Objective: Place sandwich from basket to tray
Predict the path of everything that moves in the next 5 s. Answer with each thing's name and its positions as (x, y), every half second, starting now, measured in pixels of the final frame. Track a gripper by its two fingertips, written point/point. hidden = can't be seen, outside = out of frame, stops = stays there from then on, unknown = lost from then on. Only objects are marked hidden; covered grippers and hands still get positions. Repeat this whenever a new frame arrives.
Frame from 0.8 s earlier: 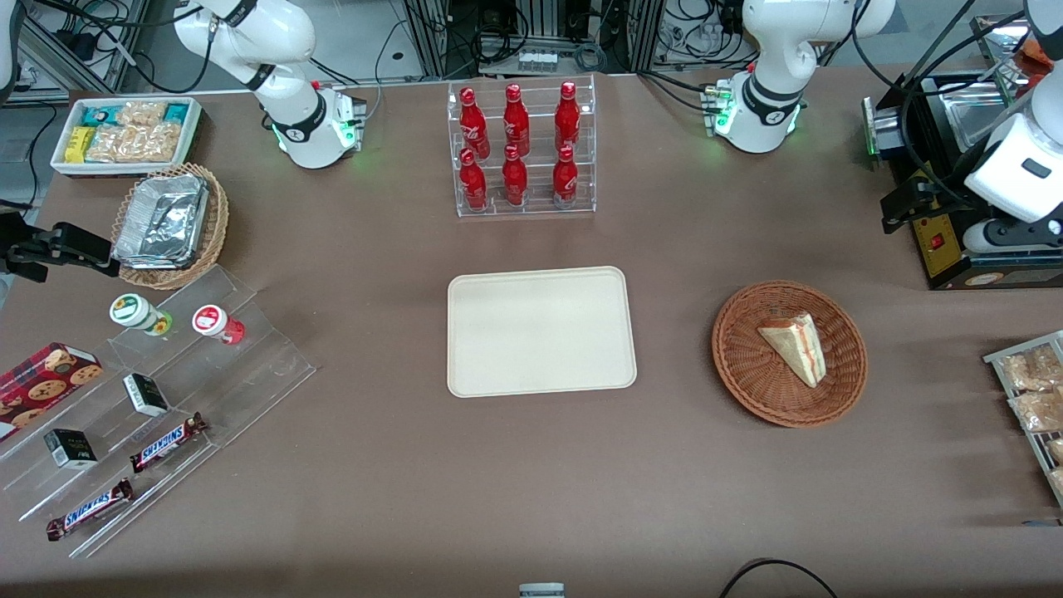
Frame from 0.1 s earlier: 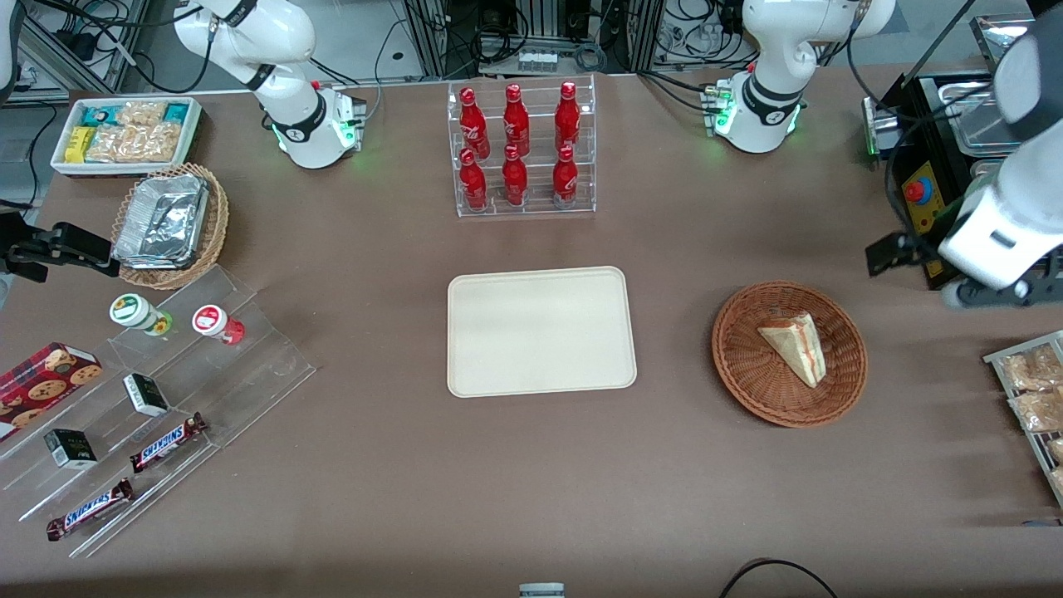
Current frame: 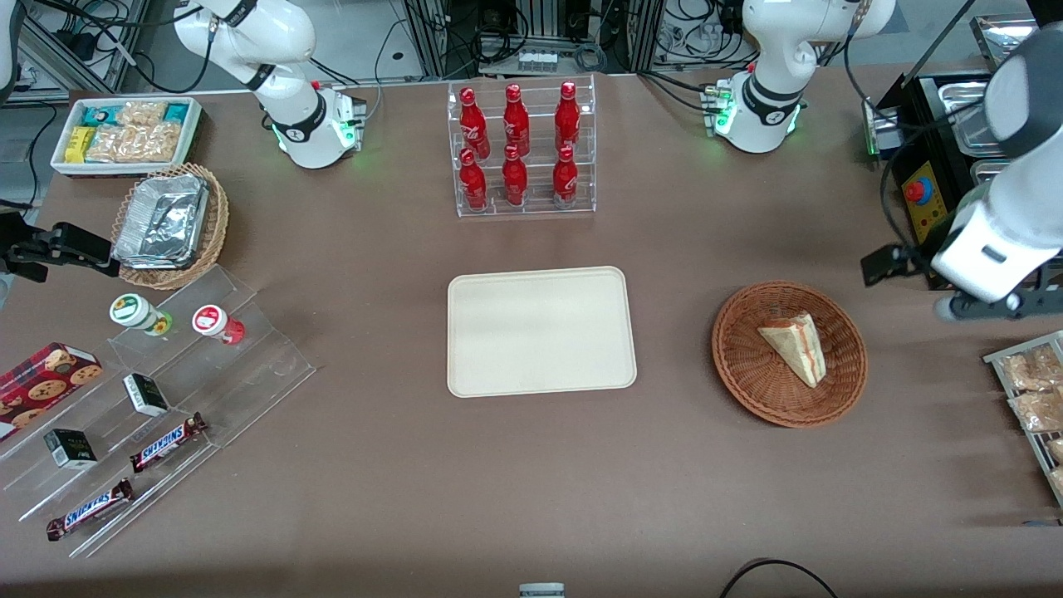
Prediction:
triangular sandwich: (797, 346) (797, 346) (797, 346) (797, 346) (797, 346) (800, 349) (788, 345) (723, 338) (620, 330) (554, 325) (534, 327)
gripper: (869, 279)/(935, 274) (835, 329)/(886, 310) (806, 345)/(847, 321) (790, 342)/(827, 319) (781, 347)/(817, 324) (790, 344)/(803, 336) (798, 332)/(805, 328) (724, 311)/(733, 309) (598, 303)/(607, 301) (543, 305)/(550, 305) (528, 313)/(536, 312)

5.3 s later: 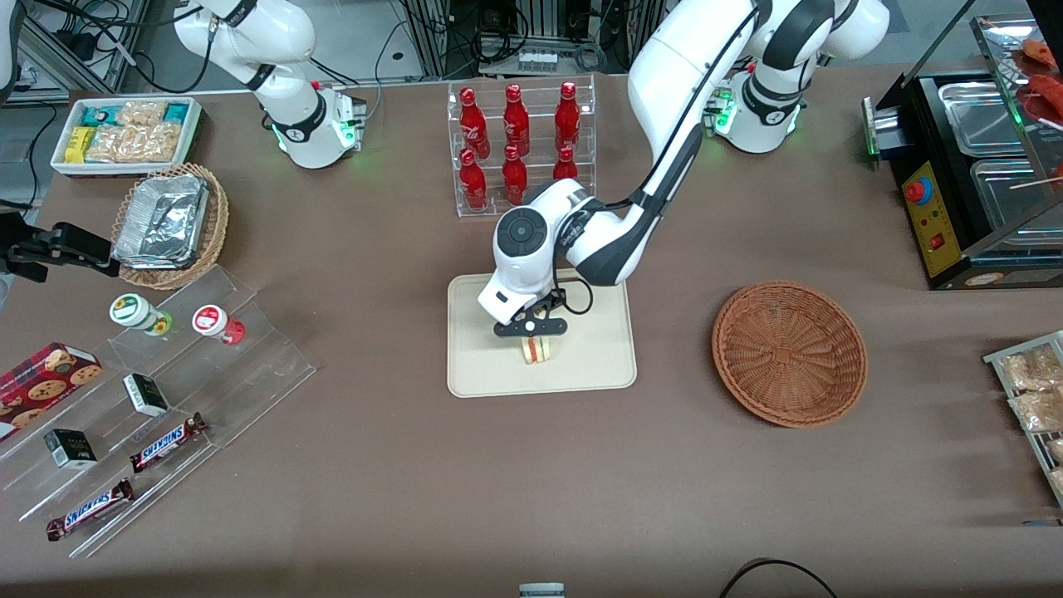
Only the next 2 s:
gripper: (529, 314)/(536, 313) (512, 312)/(547, 310) (566, 308)/(619, 296) (687, 291)/(744, 275) (809, 267)/(869, 251)

